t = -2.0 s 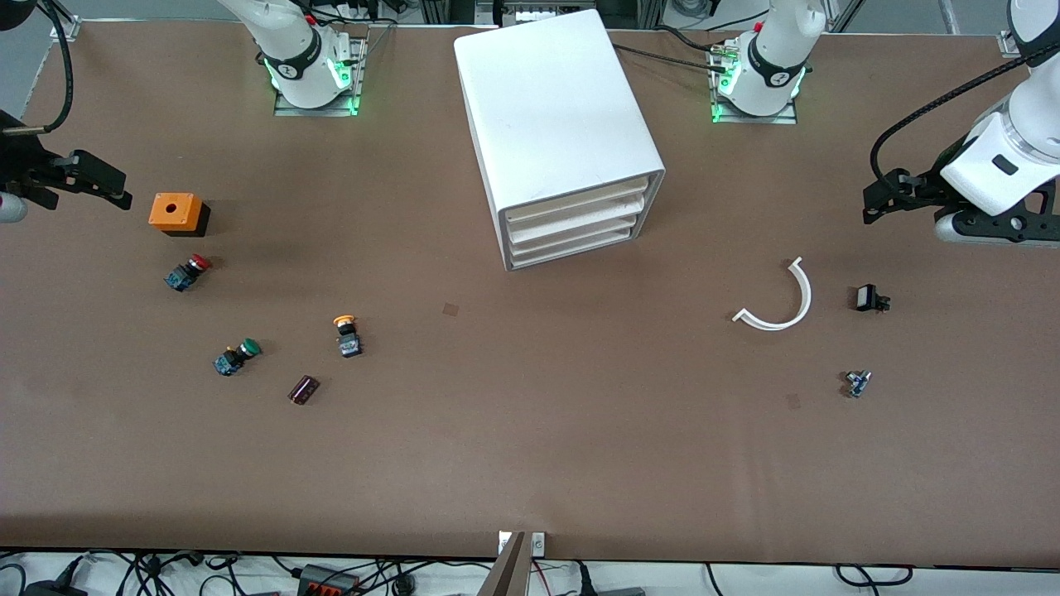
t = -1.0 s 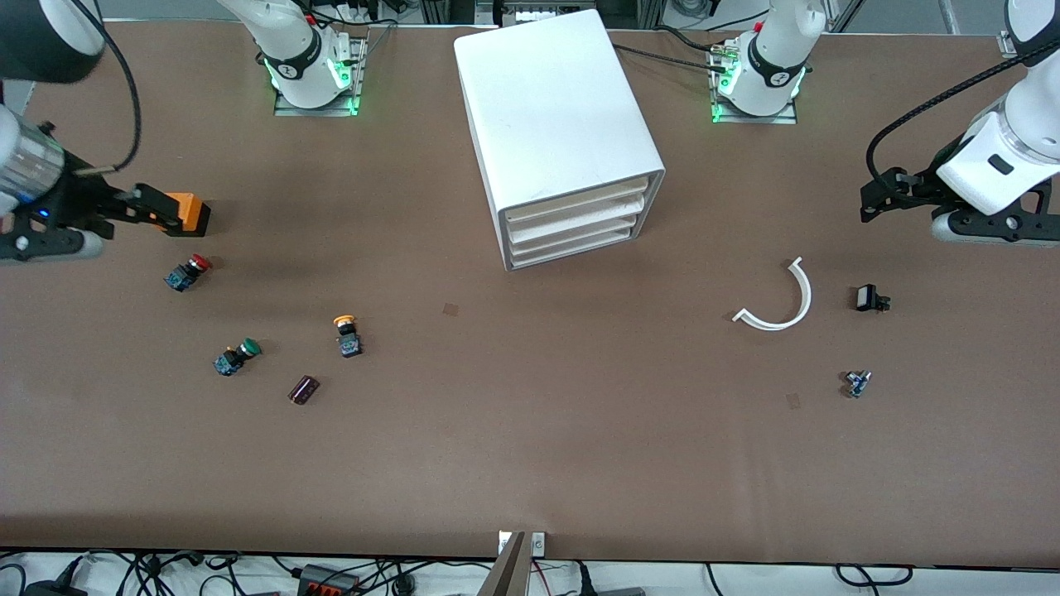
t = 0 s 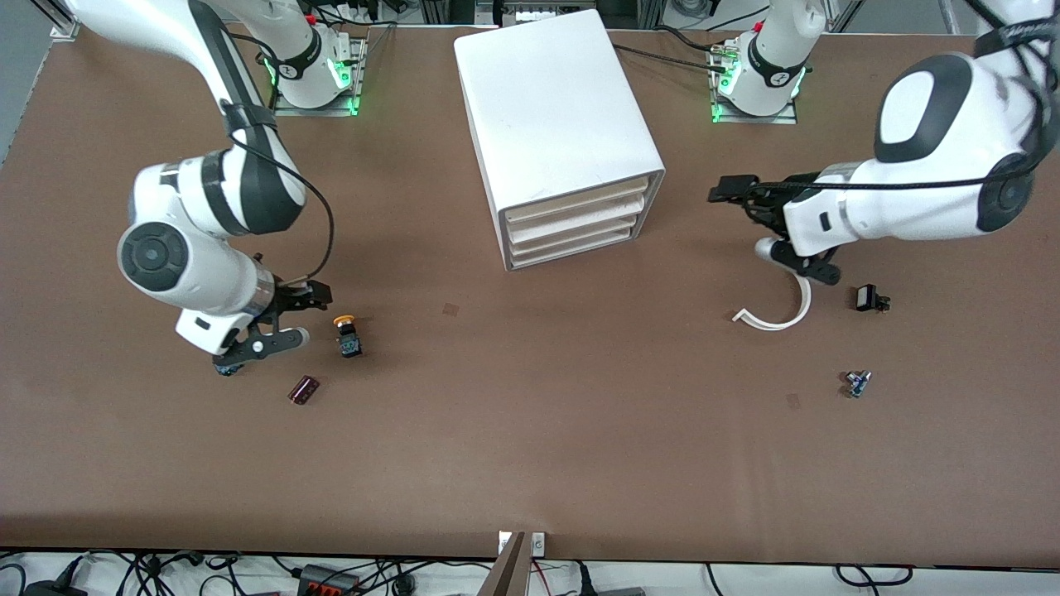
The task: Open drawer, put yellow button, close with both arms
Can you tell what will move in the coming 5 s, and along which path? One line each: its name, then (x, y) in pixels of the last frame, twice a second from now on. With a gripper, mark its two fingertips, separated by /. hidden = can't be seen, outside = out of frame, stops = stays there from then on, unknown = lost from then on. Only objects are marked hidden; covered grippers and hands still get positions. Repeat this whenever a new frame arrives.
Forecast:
yellow push button: (348, 334) (348, 334) (348, 334) (348, 334) (348, 334) hidden hidden hidden hidden (493, 293) (551, 257)
white drawer: (576, 199) (576, 199) (576, 199) (576, 199) (576, 199) (578, 204) (580, 212) (583, 222) (587, 231) stops
robot's left gripper: (711, 195)/(752, 215) (648, 206)/(667, 233) (633, 198)/(643, 223) (626, 191)/(632, 215) (612, 192)/(614, 206) (611, 194)/(611, 199) (613, 205)/(614, 210) (626, 240)/(627, 245) (633, 254)/(634, 262) (668, 249)/(685, 268) (739, 234)/(783, 244)
robot's right gripper: (268, 318)/(318, 305) (302, 333)/(347, 320) (315, 343)/(358, 328) (323, 342)/(364, 328) (331, 341)/(360, 331) (336, 346)/(354, 340) (323, 357)/(344, 349) (361, 341)/(383, 329) (417, 320)/(439, 307) (486, 289)/(508, 277) (536, 256)/(559, 246)

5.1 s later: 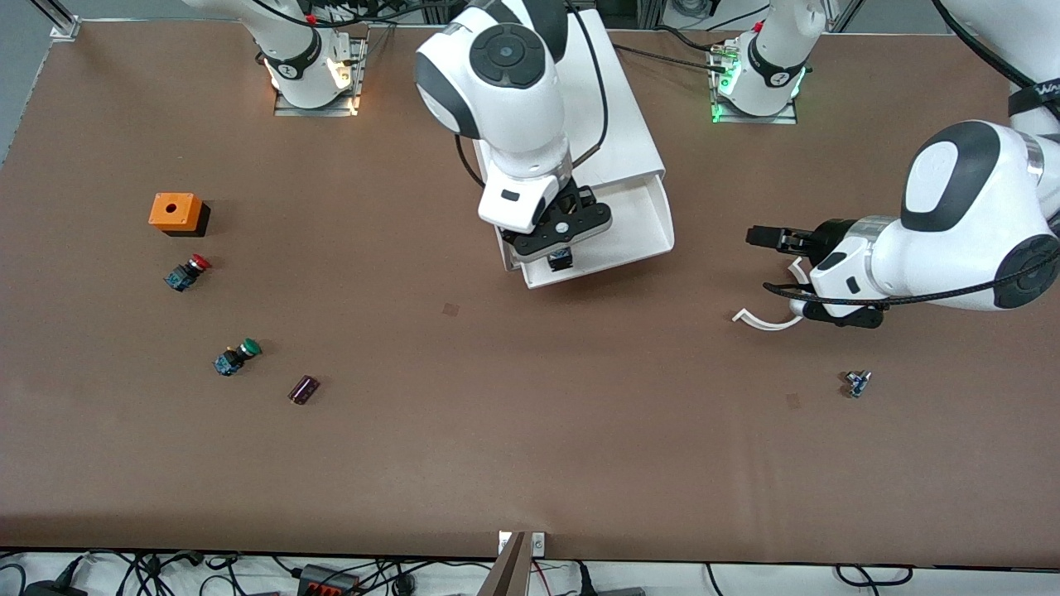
yellow push button: (560, 252) (575, 247) (582, 243) (587, 240) (587, 243) hidden hidden hidden (573, 220) hidden hidden
white drawer: (588, 232) (588, 232) (588, 232) (588, 232) (588, 232) (588, 232) (587, 229) (586, 227) (585, 224) (583, 217) (580, 209)
robot's left gripper: (748, 235)/(794, 244) (799, 247)/(855, 254) (812, 256)/(868, 259) (806, 256)/(863, 257) (806, 256)/(862, 257) (767, 277)/(825, 272) (679, 319)/(732, 311) (599, 312)/(649, 304) (570, 282)/(619, 274) (557, 242)/(604, 235) (553, 230)/(600, 223)
robot's right gripper: (540, 253)/(563, 244) (557, 249)/(579, 241) (566, 243)/(587, 235) (567, 242)/(588, 234) (548, 251)/(596, 236) (526, 267)/(583, 254) (405, 303)/(466, 301) (242, 342)/(307, 339) (170, 326)/(236, 324) (69, 306)/(135, 310) (26, 275)/(94, 276)

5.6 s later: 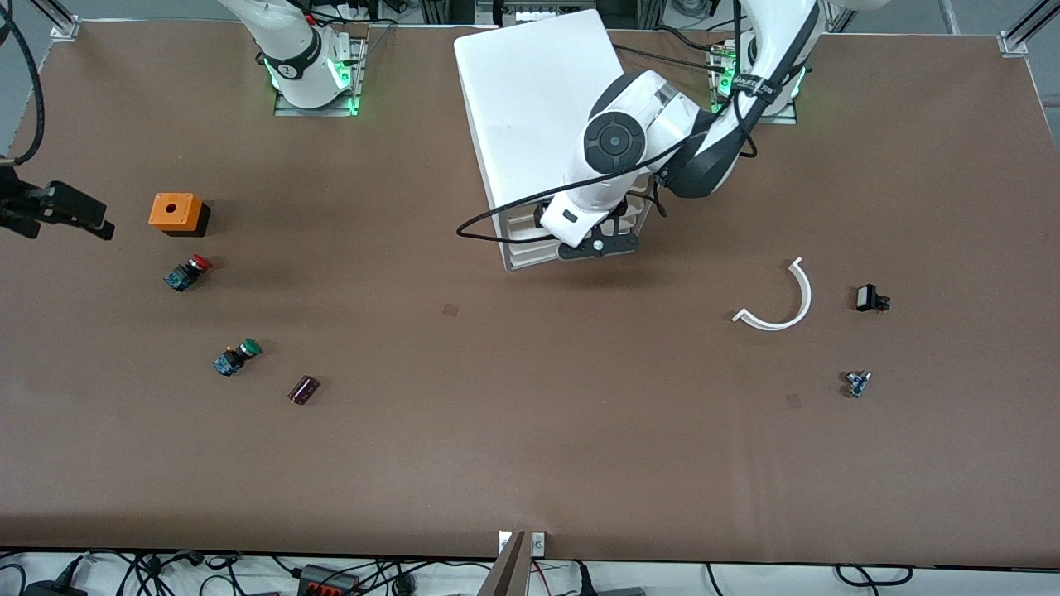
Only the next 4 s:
robot's left gripper: (551, 224)/(598, 218) (630, 257)/(680, 246) (770, 271)/(832, 269) (868, 247)/(935, 254) (881, 241)/(947, 252) (883, 231)/(950, 242) (870, 220)/(937, 233) stops
robot's right gripper: (40, 231)/(109, 233) (68, 197)/(133, 198) stops

